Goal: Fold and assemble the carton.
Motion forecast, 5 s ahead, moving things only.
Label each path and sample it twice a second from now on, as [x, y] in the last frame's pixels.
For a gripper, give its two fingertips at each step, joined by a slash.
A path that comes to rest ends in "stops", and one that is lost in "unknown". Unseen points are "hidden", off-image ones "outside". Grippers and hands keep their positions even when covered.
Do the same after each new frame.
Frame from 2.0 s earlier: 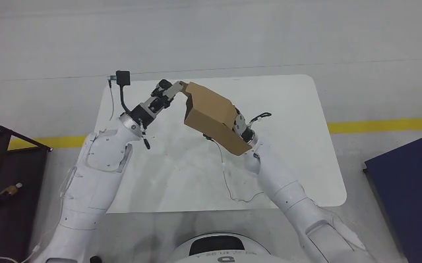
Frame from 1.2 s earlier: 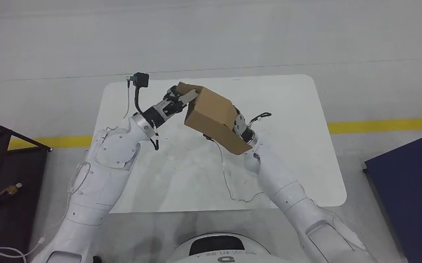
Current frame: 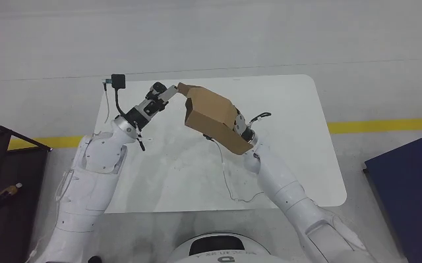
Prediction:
brown cardboard carton: [212, 116] [207, 121] [204, 123] [201, 128] [199, 130] [200, 129] [200, 128] [197, 124] [196, 122] [195, 124] [199, 124]
left gripper: [177, 87]/[167, 87] [143, 70]/[165, 104] [132, 67]/[165, 106] [146, 72]/[175, 110] [157, 75]/[180, 114] [161, 78]/[181, 118] [166, 82]/[181, 122] [159, 78]/[175, 119] [136, 66]/[158, 104] [157, 61]/[176, 97] [161, 70]/[179, 108]
right gripper: [224, 108]/[220, 112] [218, 112]/[214, 117] [215, 115]/[212, 120] [211, 120]/[209, 125] [210, 122]/[207, 127] [210, 121]/[207, 126] [210, 120]/[208, 125] [208, 117]/[205, 122] stops

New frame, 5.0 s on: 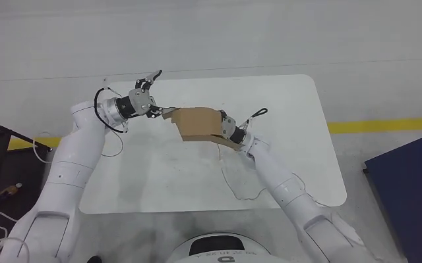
left gripper: [162, 70]/[179, 108] [140, 60]/[164, 100] [145, 68]/[166, 109] [162, 73]/[177, 110] [173, 86]/[178, 100] [171, 89]/[176, 102] [170, 92]/[174, 105] [170, 97]/[174, 108] [171, 102]/[175, 111] [172, 106]/[175, 114] [174, 107]/[176, 118]

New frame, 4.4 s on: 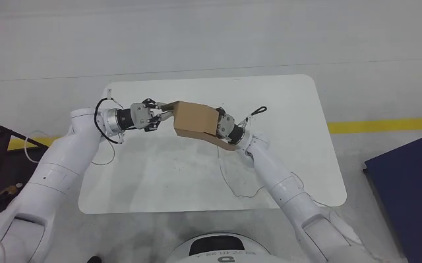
brown cardboard carton: [197, 122] [197, 122] [196, 123] [196, 123] [196, 122] [196, 120] [198, 119] [202, 120] [201, 120] [202, 121] [209, 123]
left gripper: [172, 106]/[175, 113] [174, 107]/[176, 117] [175, 108]/[177, 121] [176, 109]/[177, 124] [175, 109]/[177, 131] [175, 107]/[178, 142] [181, 110]/[183, 146] [188, 116]/[189, 147] [188, 116]/[189, 147] [184, 114]/[186, 147] [172, 104]/[178, 141]
right gripper: [205, 114]/[202, 119] [205, 115]/[202, 119] [205, 115]/[202, 120] [204, 115]/[202, 120] [205, 114]/[202, 119] [206, 113]/[203, 118] [208, 112]/[205, 117] [209, 112]/[207, 117] [209, 113]/[206, 118] [210, 113]/[208, 118] [217, 114]/[215, 119]

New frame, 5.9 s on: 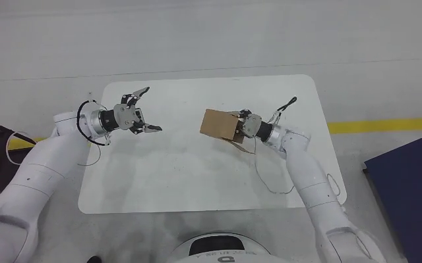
brown cardboard carton: [222, 127] [222, 138] [216, 139] [208, 137] [208, 137] [209, 133] [213, 134] [214, 134] [212, 131] stops
left gripper: [149, 87]/[162, 130] [149, 87]/[162, 130] [149, 87]/[162, 130] [155, 91]/[166, 131] [165, 89]/[173, 125] [186, 103]/[188, 136] [197, 107]/[197, 139] [192, 100]/[195, 133] [176, 85]/[185, 121] [161, 71]/[174, 108] [132, 65]/[154, 104]
right gripper: [229, 116]/[227, 120] [218, 130]/[218, 134] [218, 109]/[217, 137] [239, 101]/[233, 147] [211, 126]/[215, 161] [217, 109]/[213, 135] [231, 104]/[223, 130] [243, 100]/[230, 127] [254, 96]/[235, 125] [266, 92]/[240, 123] [237, 119]/[229, 133]

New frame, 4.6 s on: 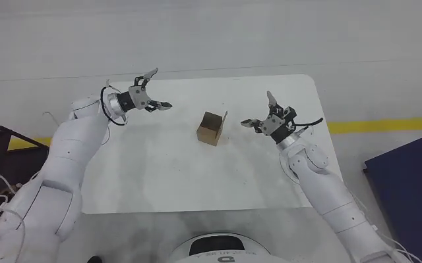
brown cardboard carton: [211, 129] [211, 129] [215, 127] [223, 125] [226, 123] [227, 123] [227, 123] [226, 123] [222, 127] [224, 138] [226, 140]
left gripper: [158, 68]/[172, 106] [126, 65]/[149, 104] [114, 65]/[141, 103] stops
right gripper: [268, 91]/[241, 123] [230, 126]/[227, 136] [223, 132]/[228, 136] [237, 120]/[241, 127] [238, 118]/[242, 126] [231, 122]/[235, 130] [233, 120]/[238, 129] [231, 123]/[236, 130] [228, 127]/[232, 133] [232, 136]/[235, 142] [229, 139]/[233, 145]

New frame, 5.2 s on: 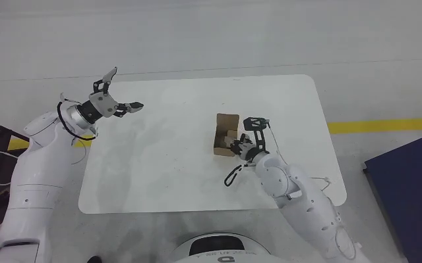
brown cardboard carton: [226, 137] [226, 137] [226, 137] [226, 137] [218, 134] [212, 133] [207, 134] [207, 134] [207, 134] [206, 139] [205, 151]
left gripper: [116, 67]/[143, 105] [156, 98]/[158, 134] [188, 116]/[178, 142] [219, 133]/[197, 149] [216, 137]/[203, 146] [209, 138]/[202, 144] [191, 127]/[181, 142] [176, 110]/[160, 139] [188, 115]/[172, 143] [196, 124]/[179, 151] [200, 139]/[177, 162]
right gripper: [225, 138]/[231, 145] [235, 126]/[238, 134] [239, 128]/[240, 136] [243, 130]/[243, 137] [239, 131]/[240, 140] [235, 130]/[237, 140] [227, 131]/[233, 138] [218, 135]/[229, 136] [214, 140]/[225, 141] [211, 142]/[221, 144] [212, 140]/[219, 143]

